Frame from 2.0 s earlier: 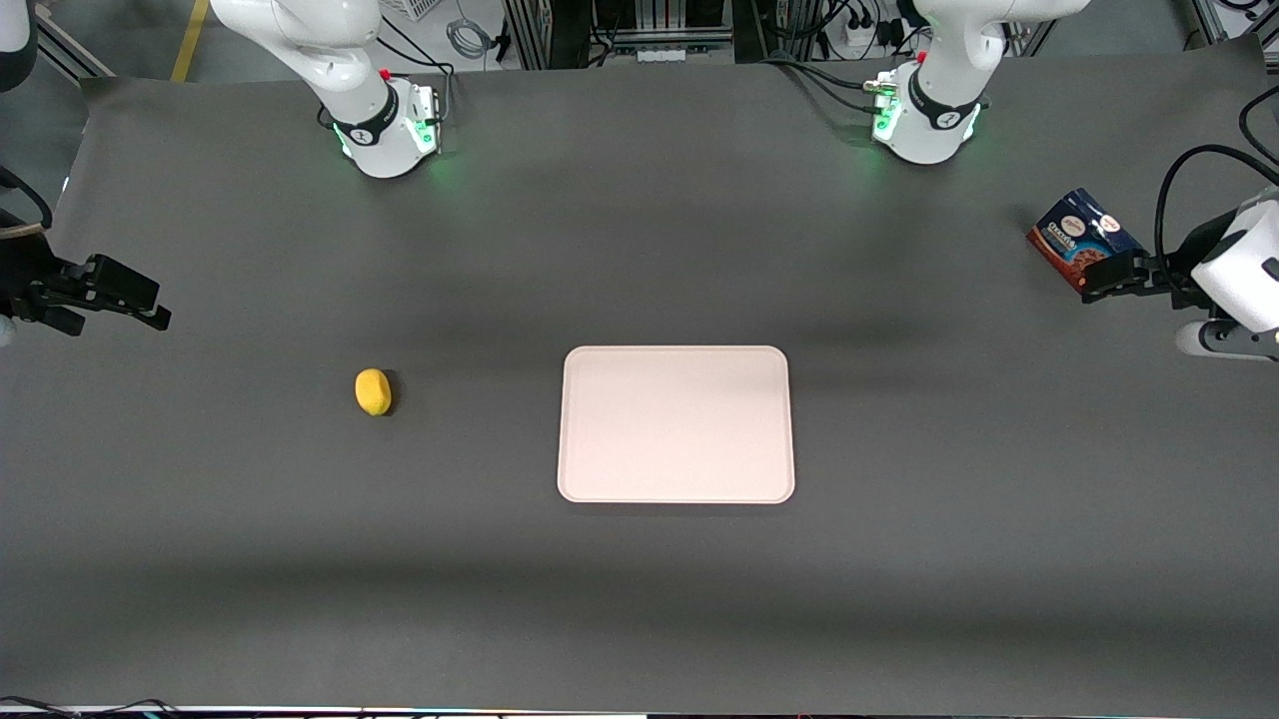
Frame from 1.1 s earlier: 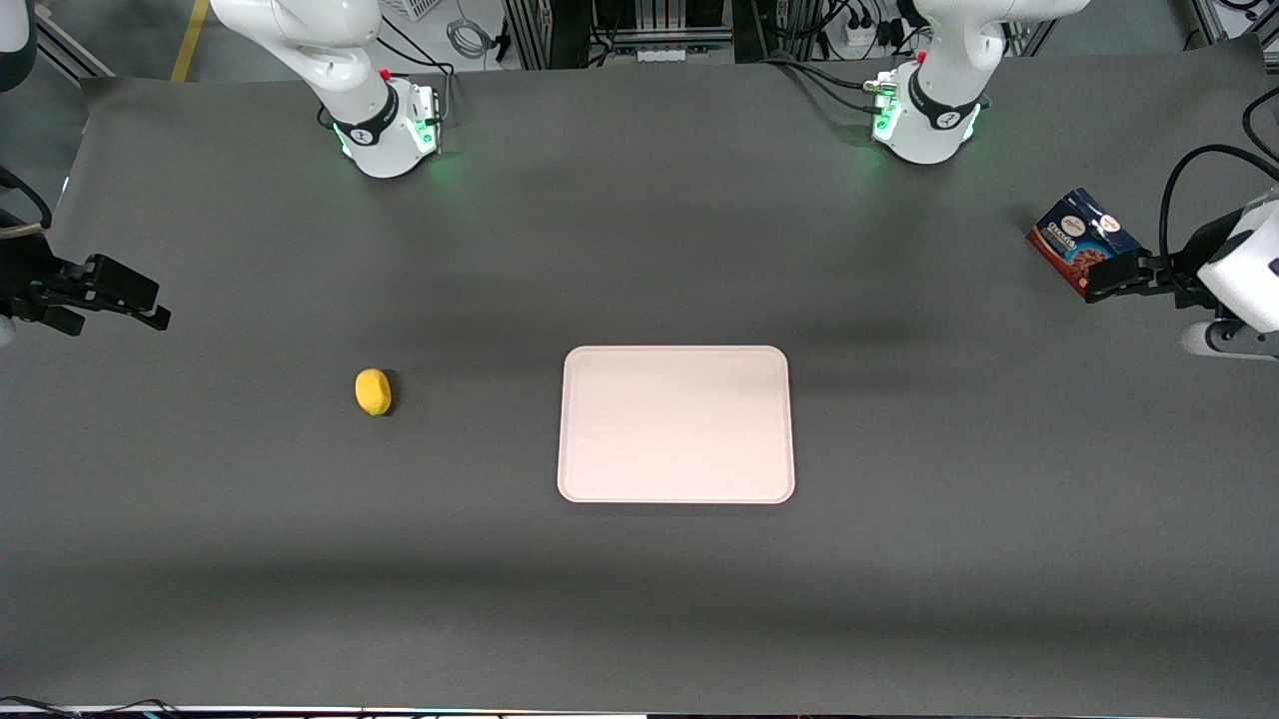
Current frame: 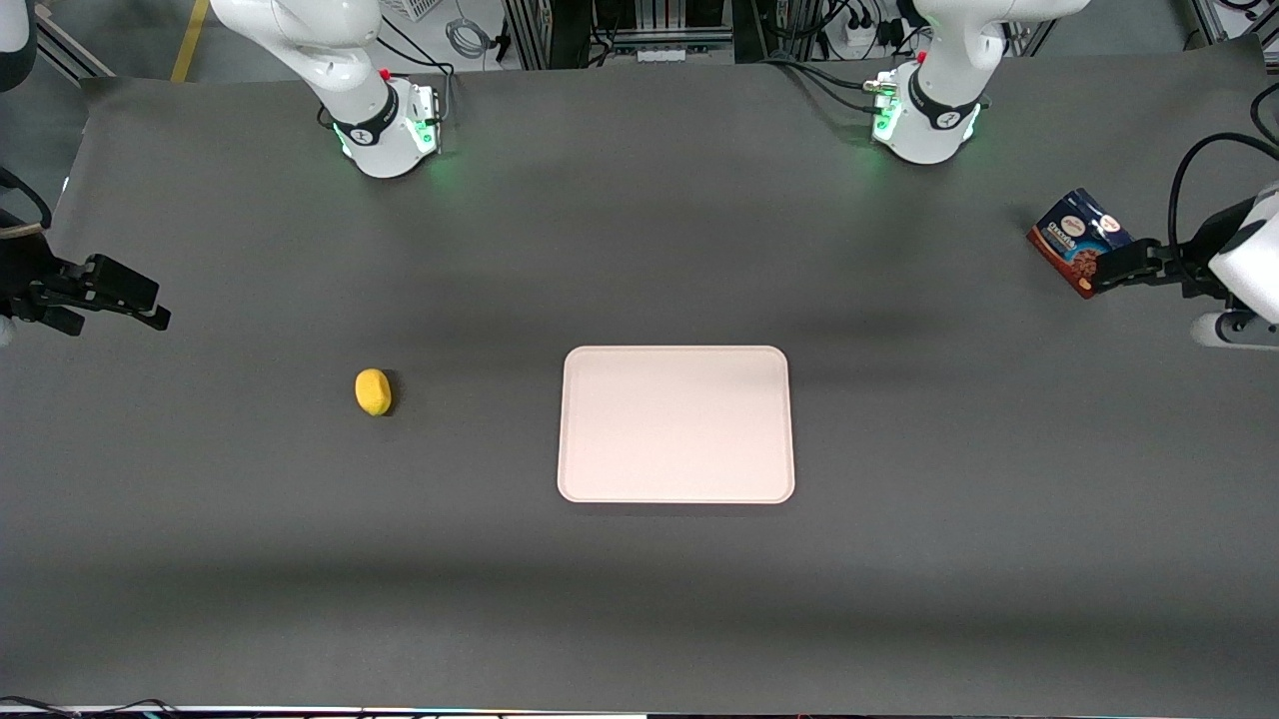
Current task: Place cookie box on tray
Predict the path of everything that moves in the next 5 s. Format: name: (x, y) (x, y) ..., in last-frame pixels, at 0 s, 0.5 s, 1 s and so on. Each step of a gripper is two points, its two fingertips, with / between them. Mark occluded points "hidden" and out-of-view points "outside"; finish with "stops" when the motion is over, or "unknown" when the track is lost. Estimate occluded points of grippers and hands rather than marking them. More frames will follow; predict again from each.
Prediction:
right gripper: (1093, 288)/(1097, 258) (1131, 254)/(1133, 226) (1191, 219)/(1201, 189) (1212, 212)/(1211, 199) (1196, 191)/(1190, 181) (1175, 208)/(1169, 198) (1146, 220)/(1140, 211) (1110, 227)/(1106, 219) (1101, 233)/(1096, 225) (1086, 240)/(1080, 232) (1083, 249)/(1075, 239)

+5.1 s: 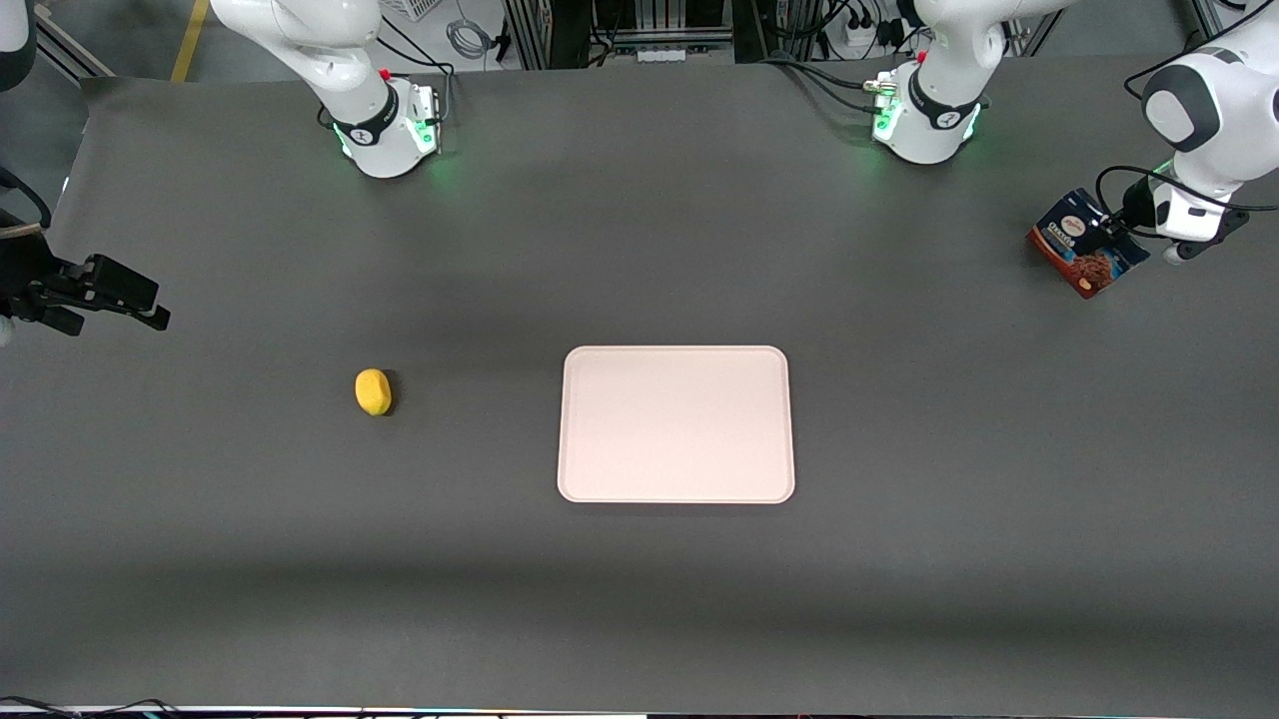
blue cookie box: (1089, 244) (1089, 244) (1083, 248) (1137, 267) (1173, 266) (1112, 282) (871, 297) (784, 354) (751, 399) (752, 419) (757, 421)
right gripper: (1083, 252)/(1075, 242) (1085, 250)/(1079, 240) (1083, 250)/(1077, 242) (1142, 265)/(1136, 257) (1181, 262)/(1174, 254) (1118, 272)/(1110, 256) (881, 301)/(863, 291) (798, 358)/(769, 355) (767, 405)/(733, 405) (768, 423)/(735, 423) (773, 426)/(741, 426)

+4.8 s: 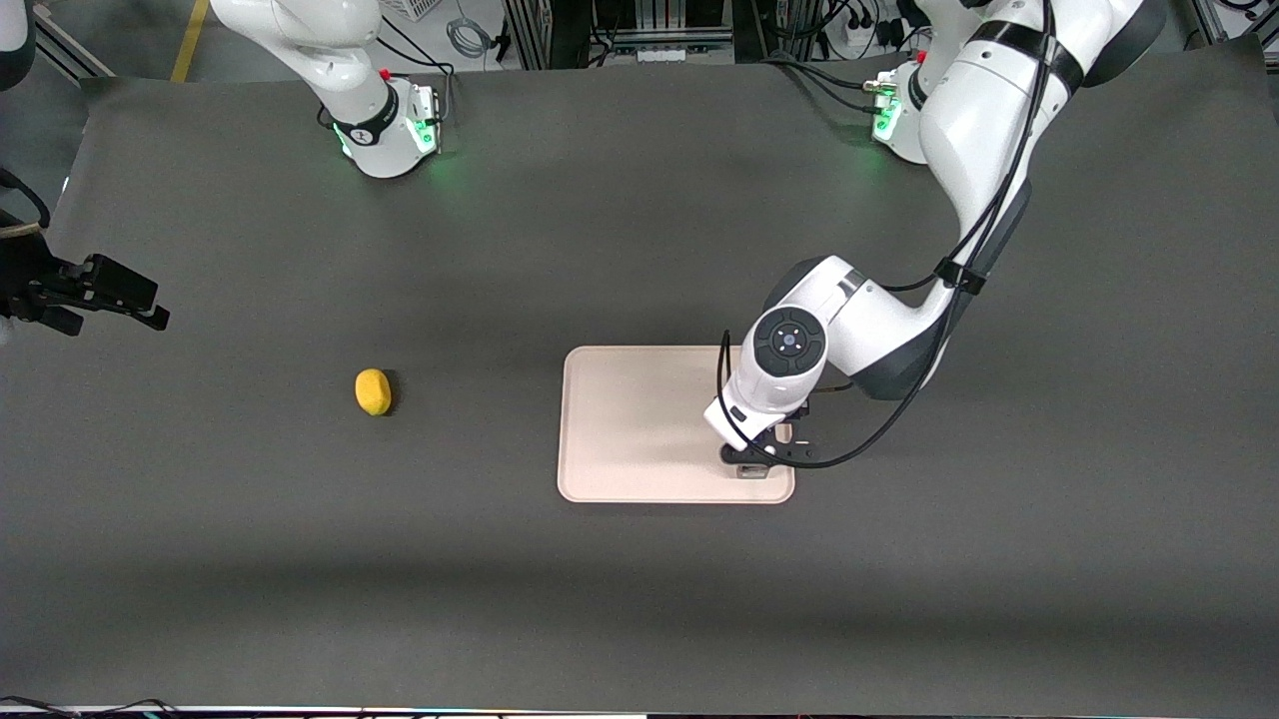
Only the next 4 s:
right gripper: (769, 425)/(737, 425) (781, 427)/(741, 424) (800, 420)/(721, 409) (805, 402)/(727, 394) (859, 357)/(790, 352) (944, 299)/(910, 285) (991, 260)/(981, 234) (1007, 264)/(997, 238) (1015, 264)/(1005, 238)

